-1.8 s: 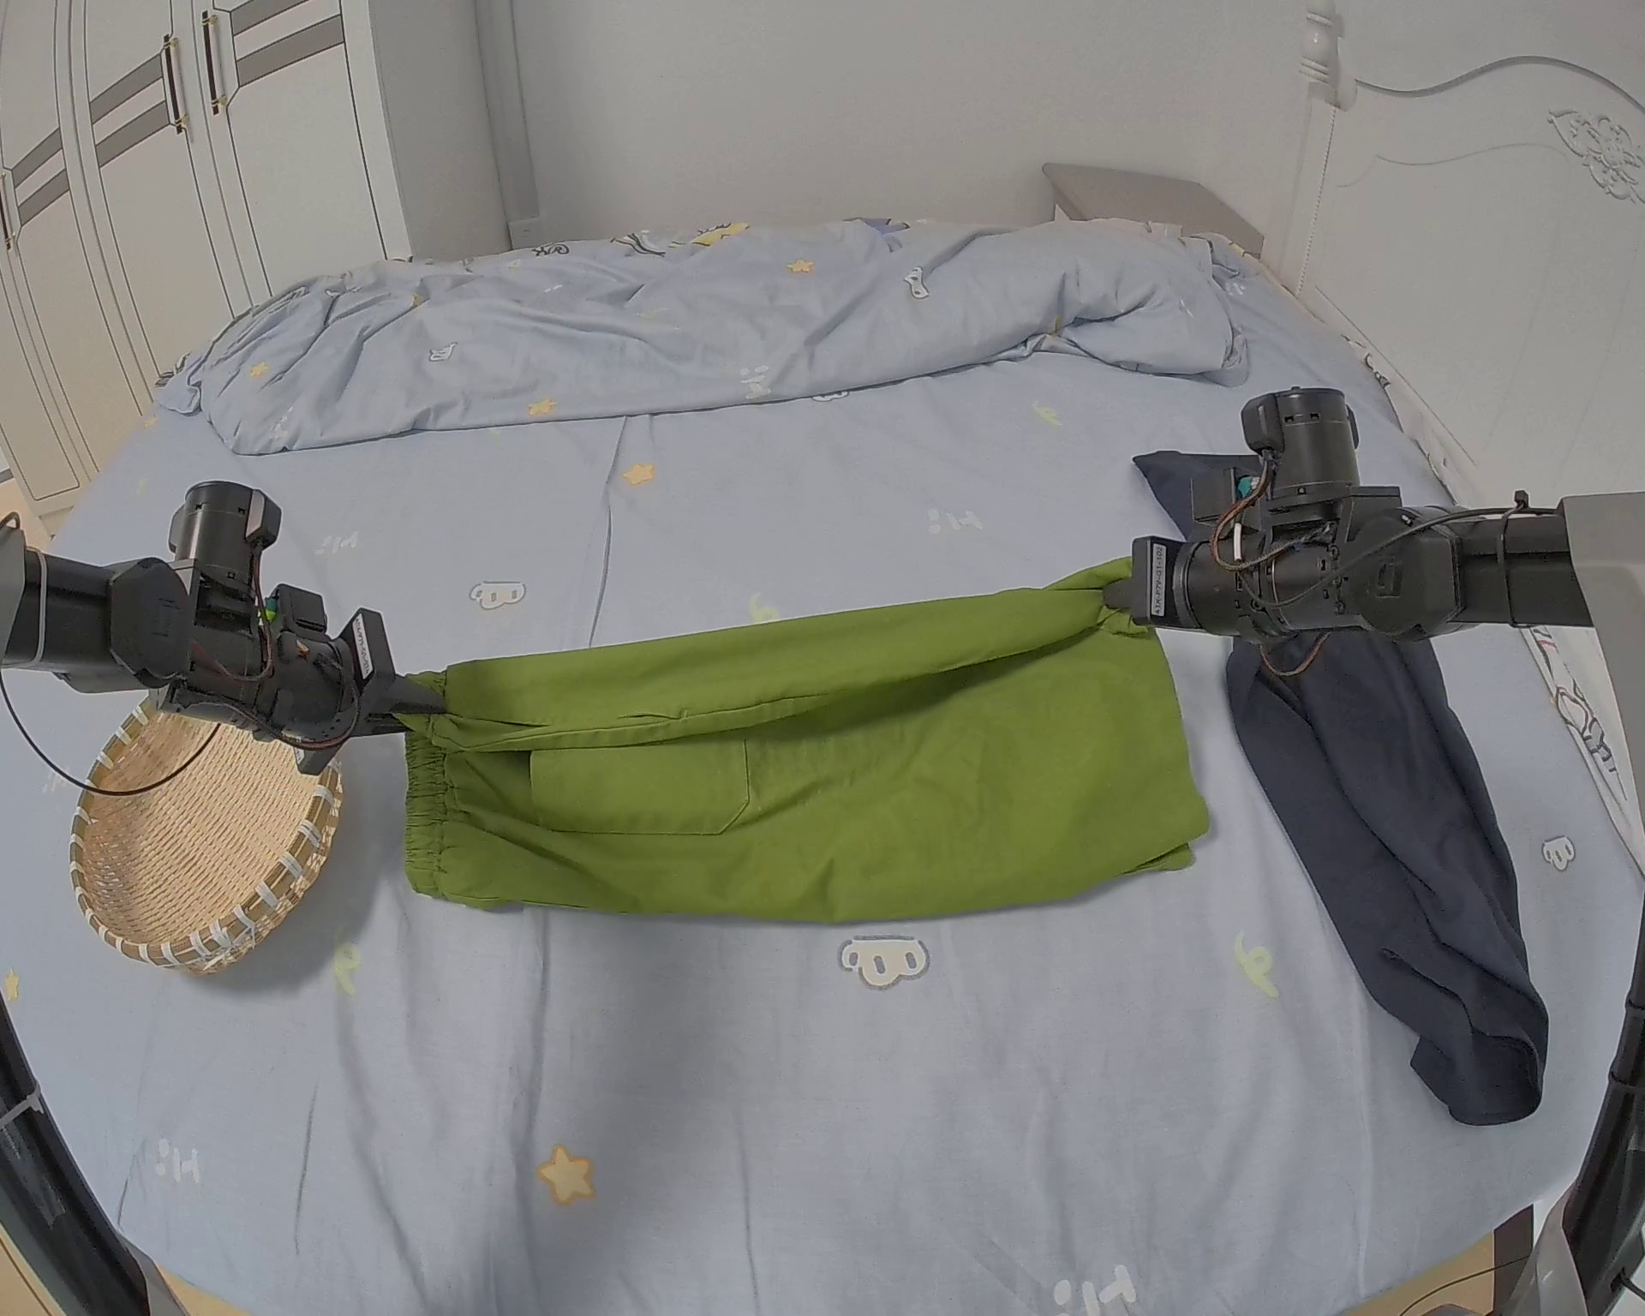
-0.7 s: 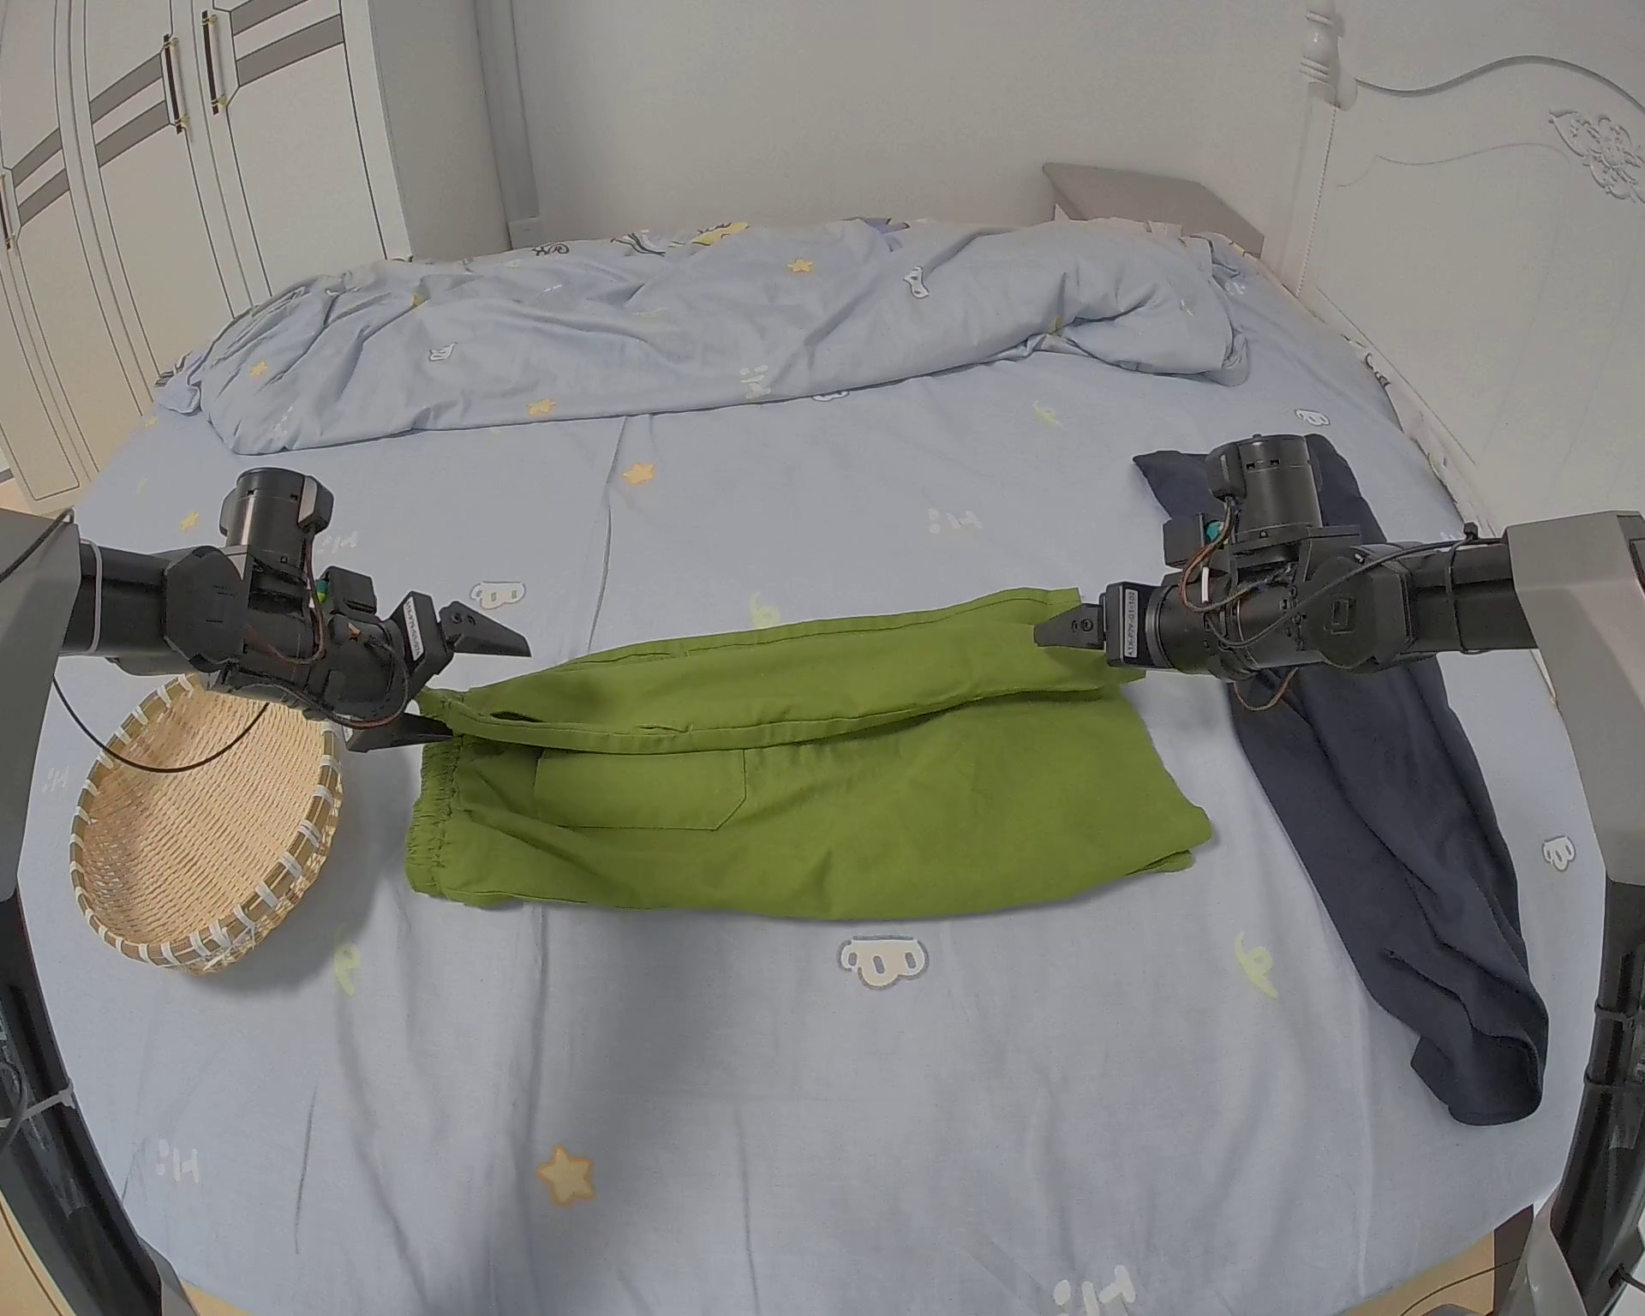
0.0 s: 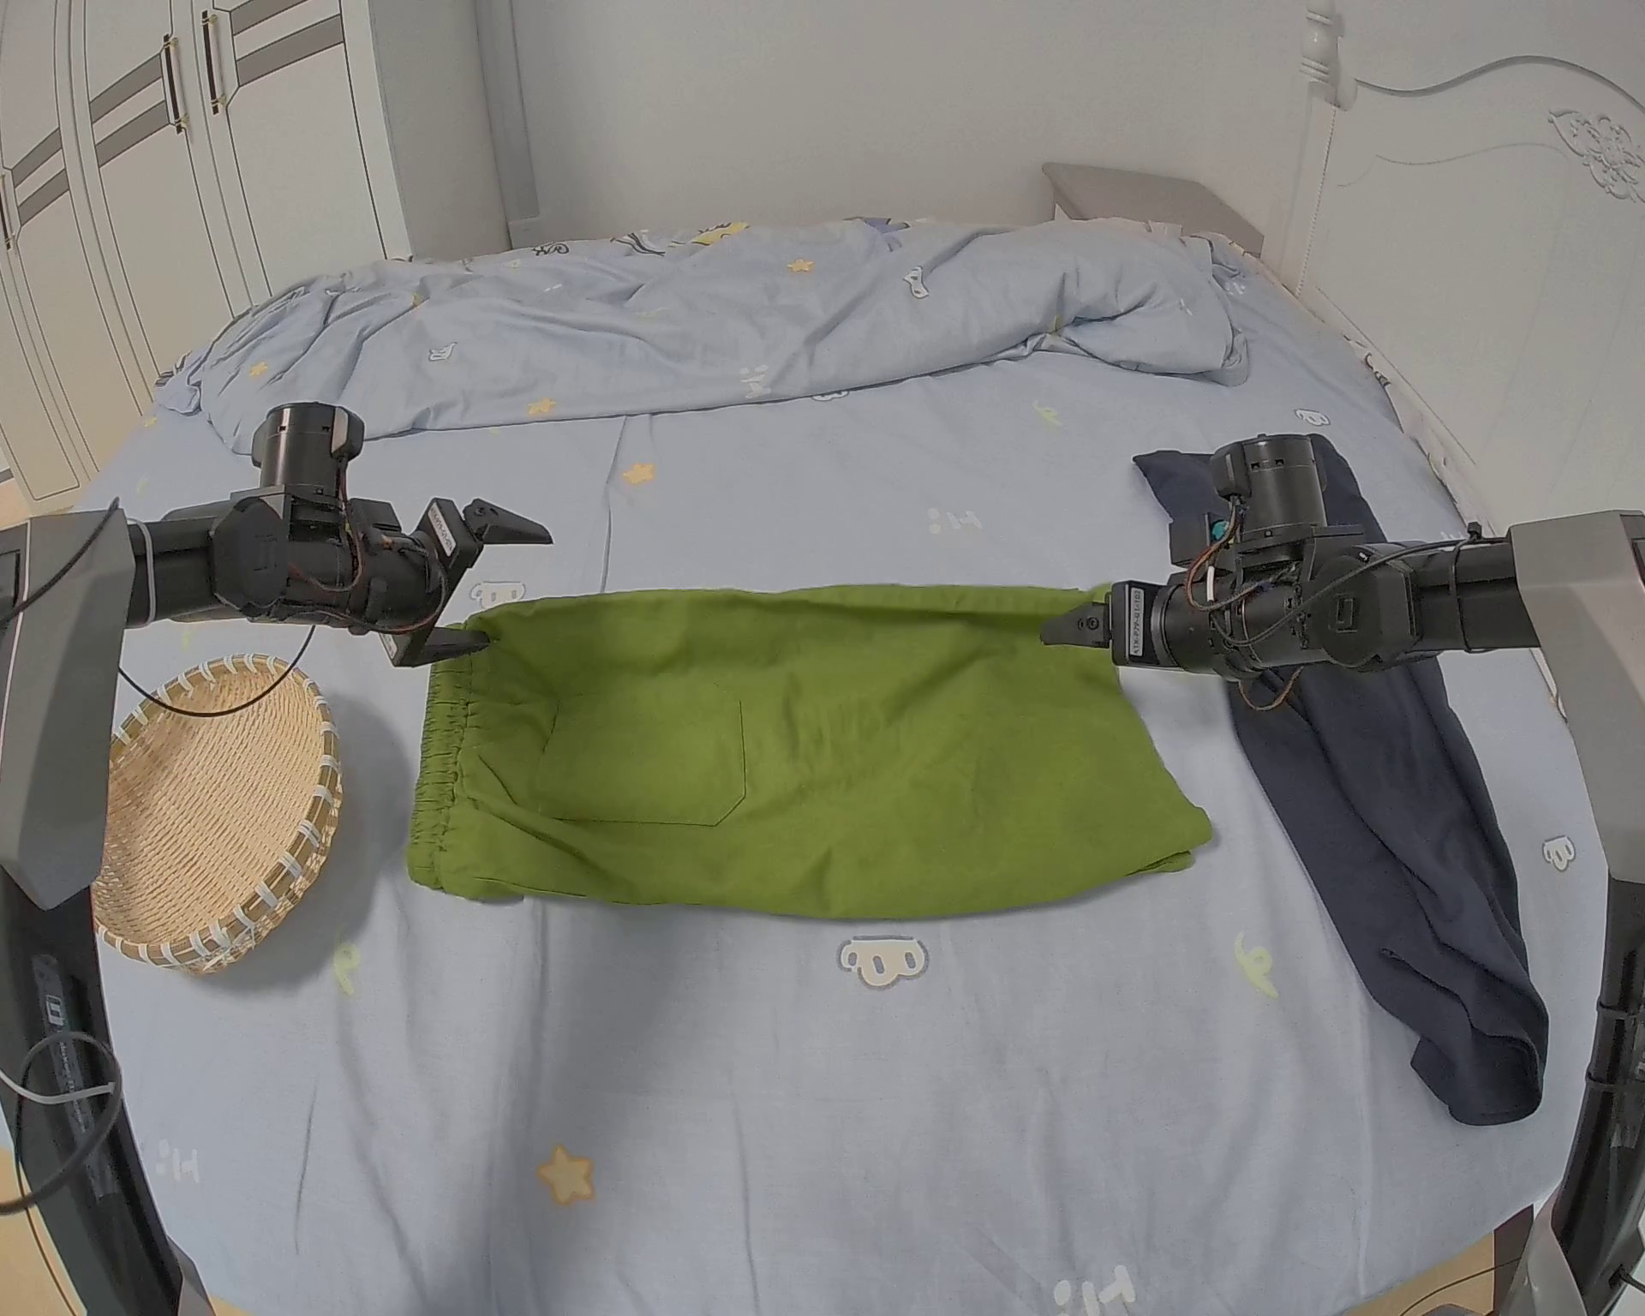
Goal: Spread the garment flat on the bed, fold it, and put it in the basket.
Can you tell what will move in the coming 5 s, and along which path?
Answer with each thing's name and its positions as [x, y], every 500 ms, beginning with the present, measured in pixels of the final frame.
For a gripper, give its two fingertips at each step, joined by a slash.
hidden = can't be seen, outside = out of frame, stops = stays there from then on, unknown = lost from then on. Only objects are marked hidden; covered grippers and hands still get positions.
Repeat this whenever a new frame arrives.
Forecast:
robot's left gripper: [486, 629]/[547, 536] [484, 637]/[543, 545] [432, 741]/[503, 667] [415, 764]/[488, 703] [447, 769]/[512, 708] [477, 765]/[517, 720] [481, 723]/[490, 712] [472, 703]/[480, 693] stops
robot's right gripper: [1047, 634]/[1144, 645] [1082, 617]/[1175, 642] [1144, 612]/[1210, 670] [1177, 633]/[1233, 695] [1176, 633]/[1233, 694] [1172, 644]/[1230, 703] [1138, 703]/[1200, 755] [1075, 792]/[1144, 832] [1104, 787]/[1176, 824] [1092, 794]/[1165, 830] [1126, 820]/[1131, 822]

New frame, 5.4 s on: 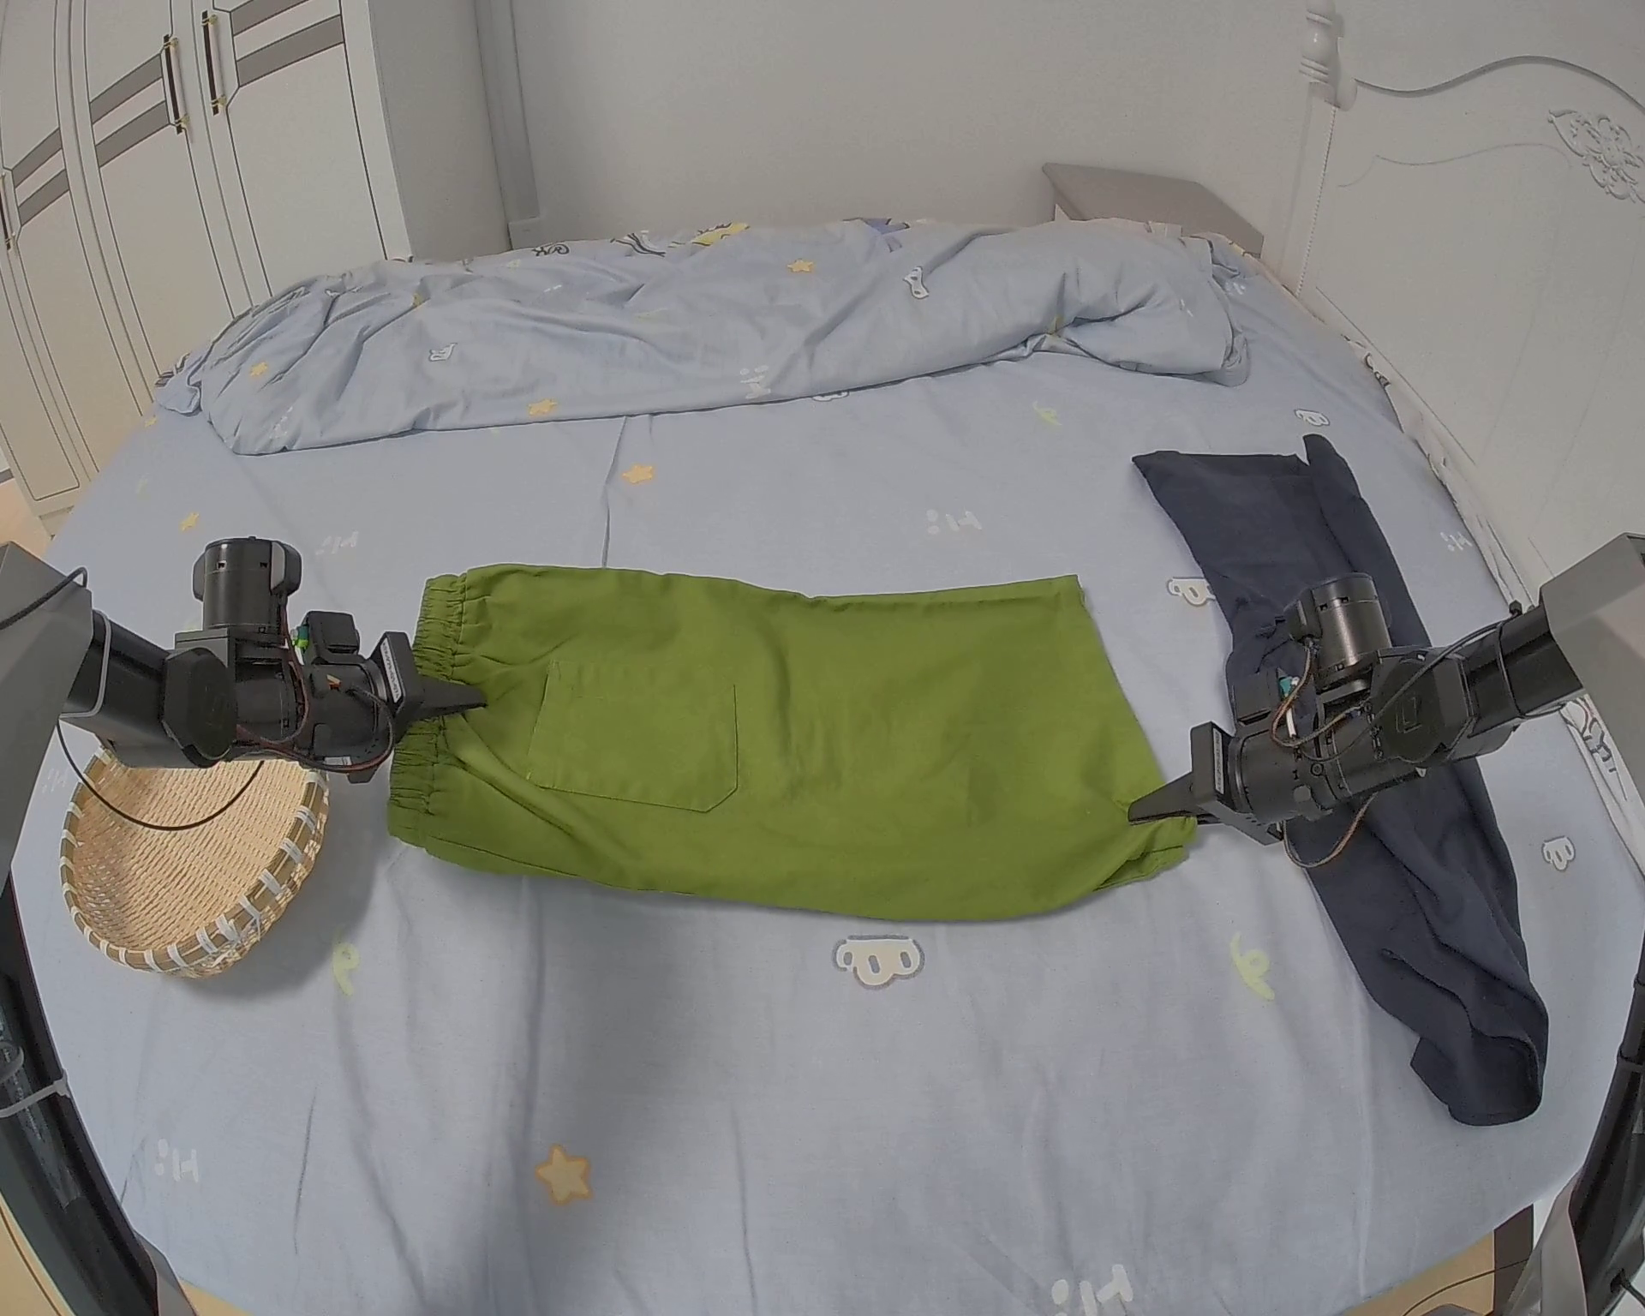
green shorts: [784, 740] [793, 860] [798, 976] [788, 1056] [729, 1056] [682, 1043] [722, 1024] [805, 1027] [863, 1048] [879, 1060] [896, 1072]
robot's left gripper: [471, 706]/[480, 696] [460, 789]/[471, 779] [425, 989]/[436, 982] [412, 1041]/[423, 1036] [335, 997]/[346, 993] [286, 922]/[297, 915] [434, 845]/[453, 839] [731, 867]/[762, 854] [933, 907]/[973, 891] [924, 964]/[1112, 873] [679, 980]/[819, 910]
robot's right gripper: [1136, 814]/[1143, 817] [1163, 844]/[1170, 847] [1201, 1064]/[1208, 1065] [1191, 1150]/[1220, 1149] [1192, 1030]/[1267, 1040] [1205, 990]/[1278, 1005] [1213, 978]/[1285, 993] [1218, 975]/[1291, 988] [1219, 978]/[1294, 990] [1220, 978]/[1295, 989] [1197, 969]/[1273, 976]

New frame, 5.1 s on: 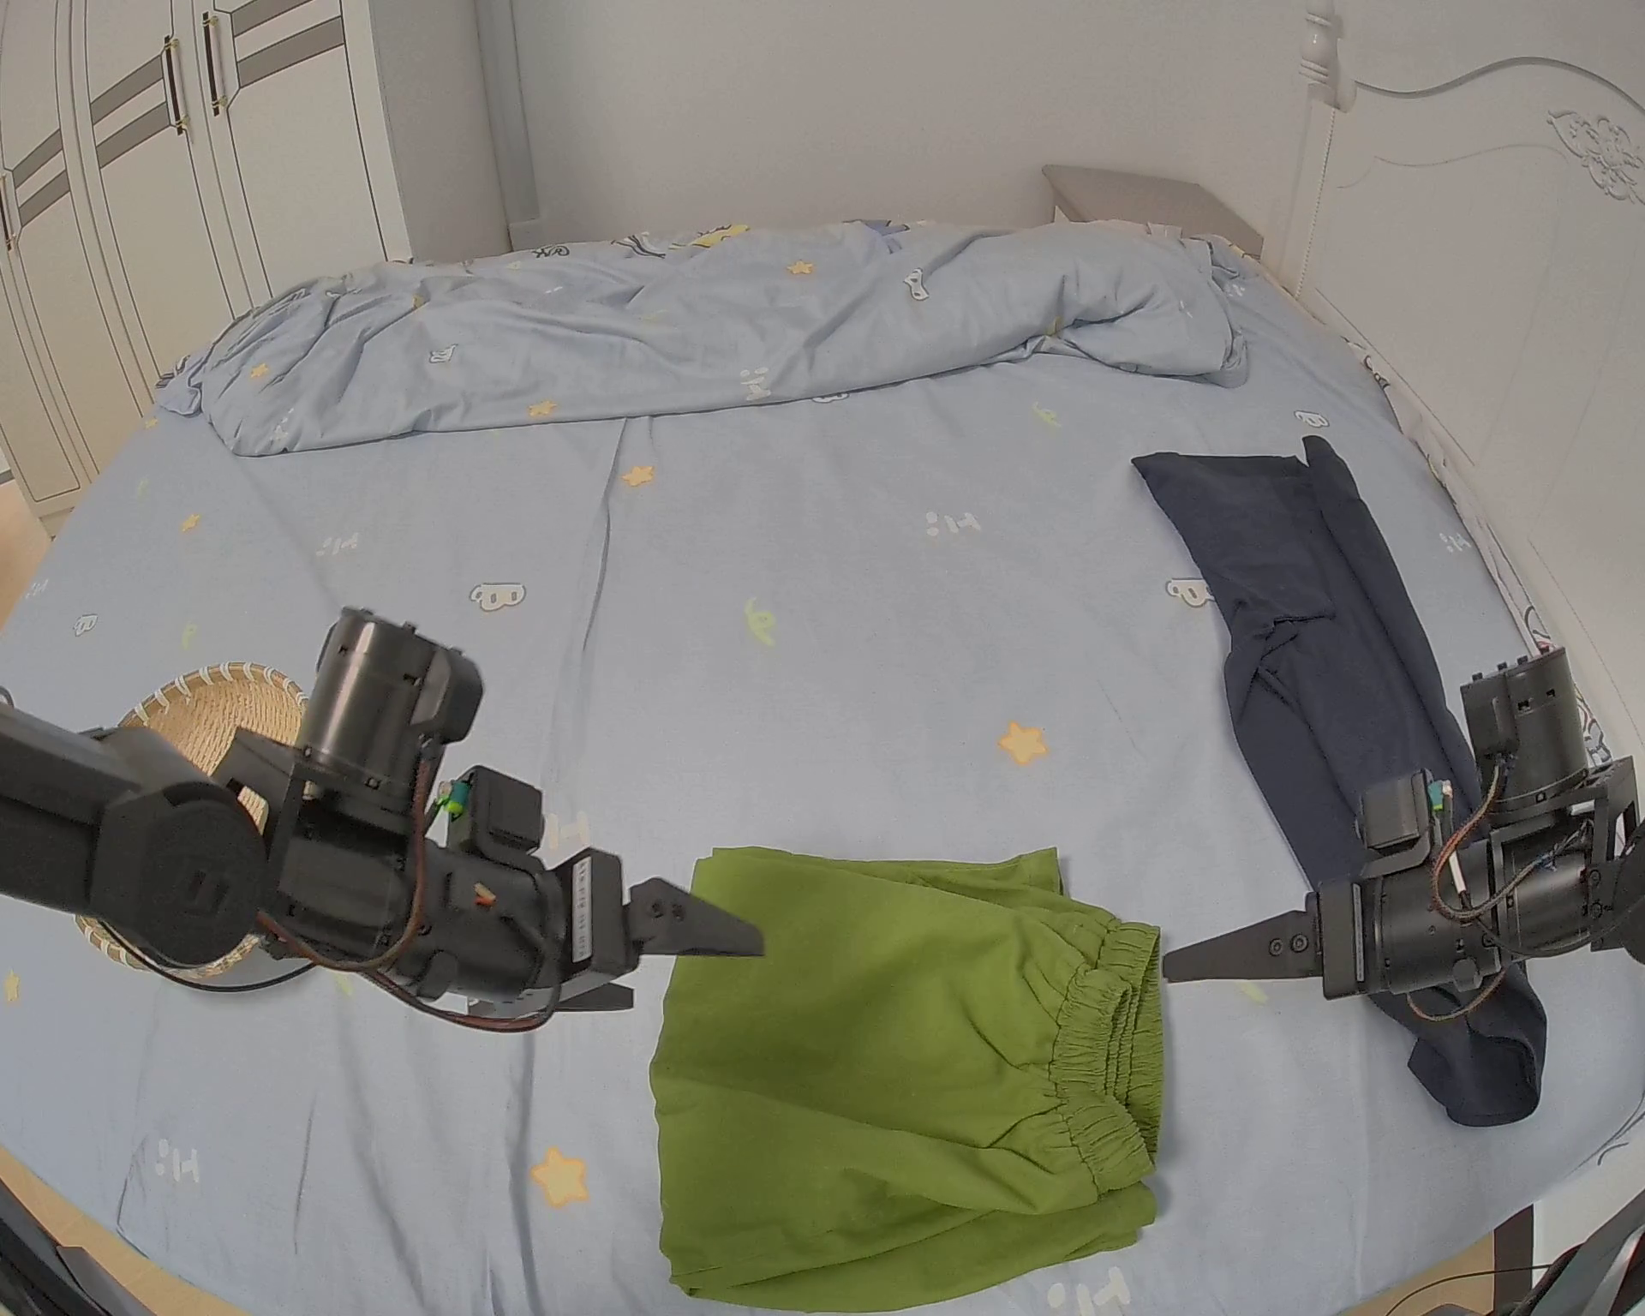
green shorts: [900, 1074] [907, 1076] [914, 1078] [921, 1079] [922, 1075] [822, 982] [723, 928] [671, 906] [679, 909] [687, 912] [559, 827]
robot's left gripper: [636, 987]/[761, 938] [608, 1035]/[707, 1015] [673, 1043]/[775, 1026] [755, 1078]/[862, 1073] [794, 1087]/[872, 1087] [755, 957]/[765, 954] [640, 858]/[649, 854] [600, 847]/[609, 843] [610, 853]/[619, 850] [613, 868]/[625, 869] [565, 852]/[578, 859]
robot's right gripper: [1170, 967]/[1247, 968] [961, 1098]/[1053, 1060] [993, 1210]/[1074, 1187] [1019, 1197]/[1094, 1185] [1021, 1197]/[1094, 1184] [1062, 1009]/[1128, 1023] [1149, 875]/[1207, 908] stops

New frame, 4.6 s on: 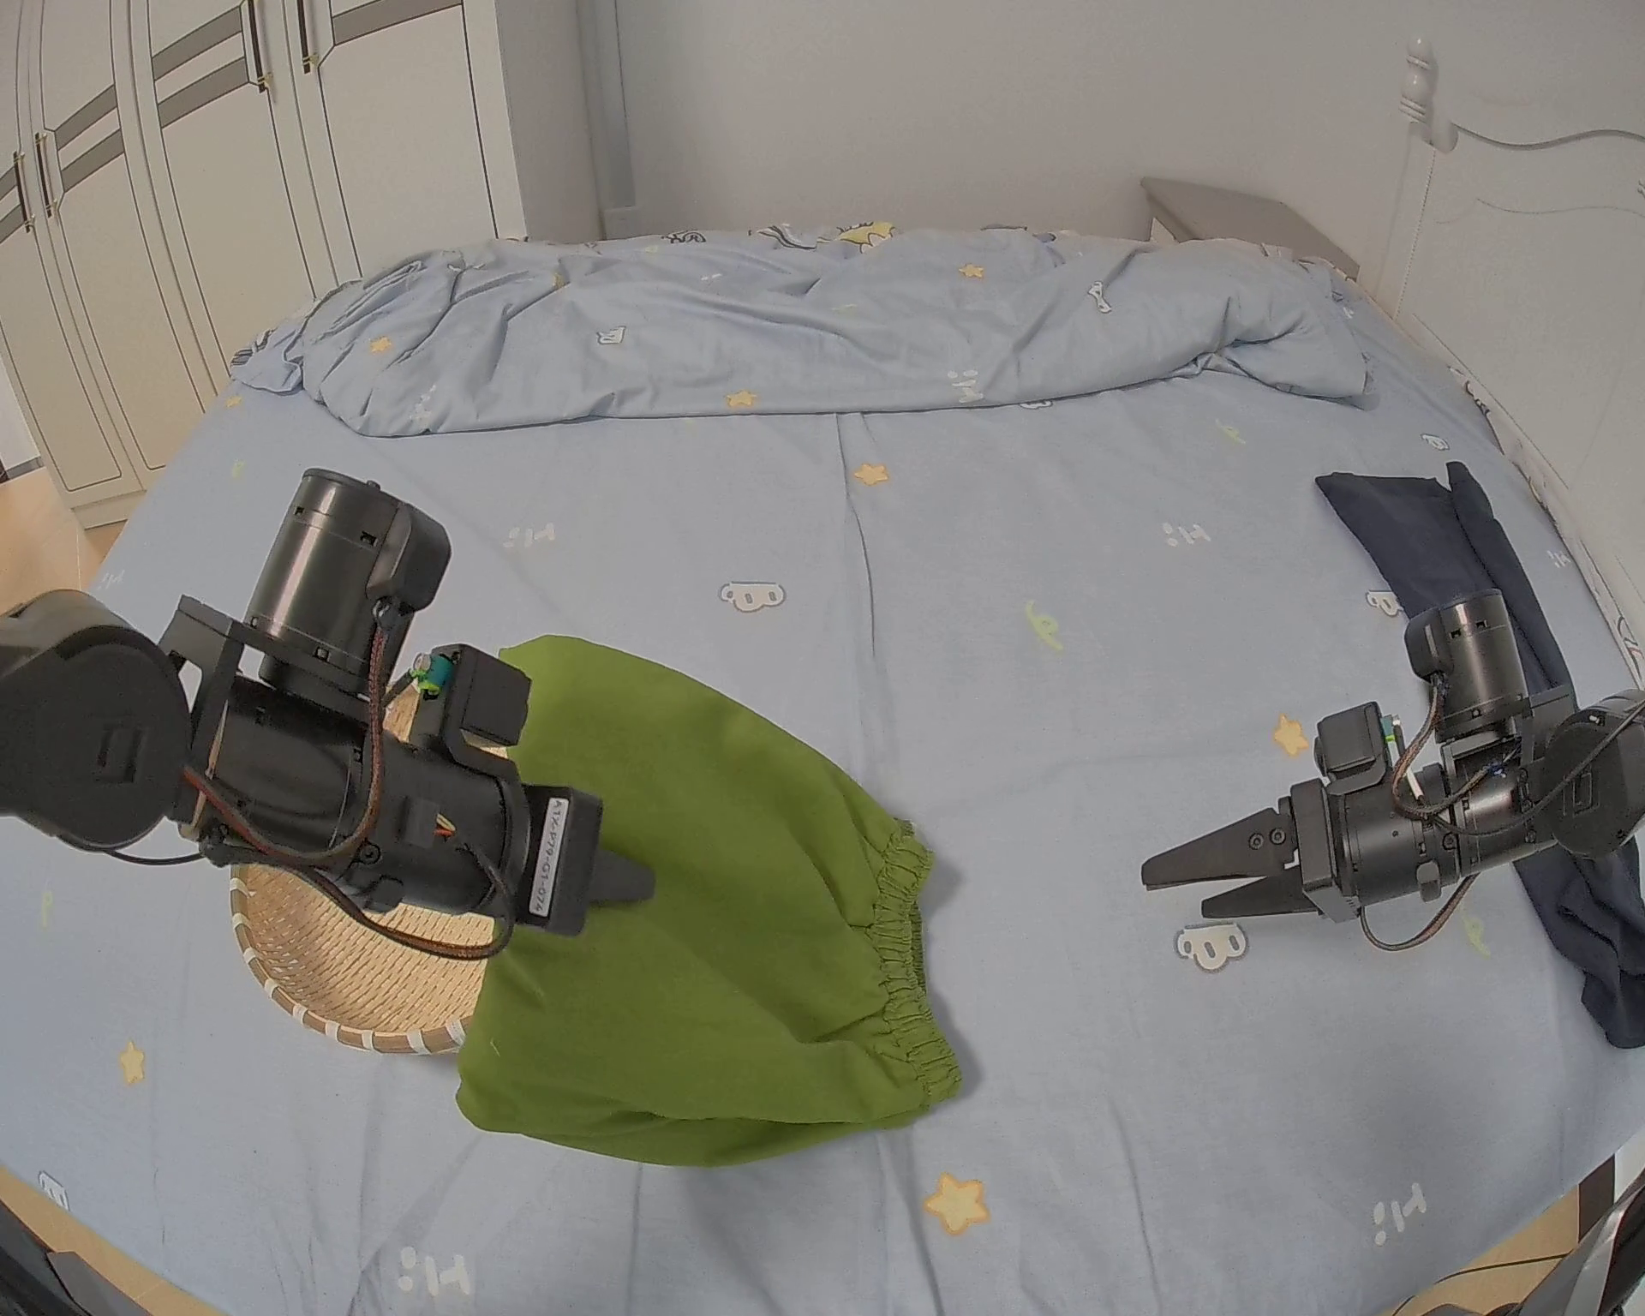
green shorts: [689, 913] [526, 805] [427, 751] [442, 856] [421, 851] [418, 860] stops
robot's left gripper: [637, 874]/[650, 876] [510, 805]/[522, 812] [348, 661]/[358, 664] [354, 808]/[362, 806] [363, 860]/[373, 856] [297, 792]/[381, 763] [232, 803]/[322, 804] [160, 1064]/[245, 1166] [209, 1219]/outside [61, 1100]/[173, 1163] [68, 1097]/[184, 1161]
robot's right gripper: [1150, 875]/[1207, 906] [1152, 875]/[1209, 904] [1153, 873]/[1210, 902] [1162, 870]/[1217, 898] [1175, 877]/[1228, 903] [1180, 873]/[1233, 897] [1306, 826]/[1345, 823] [1540, 1082]/[1544, 986] [1496, 1259]/[1543, 1150] [1548, 1082]/[1628, 1032] [1522, 1104]/[1612, 1048]

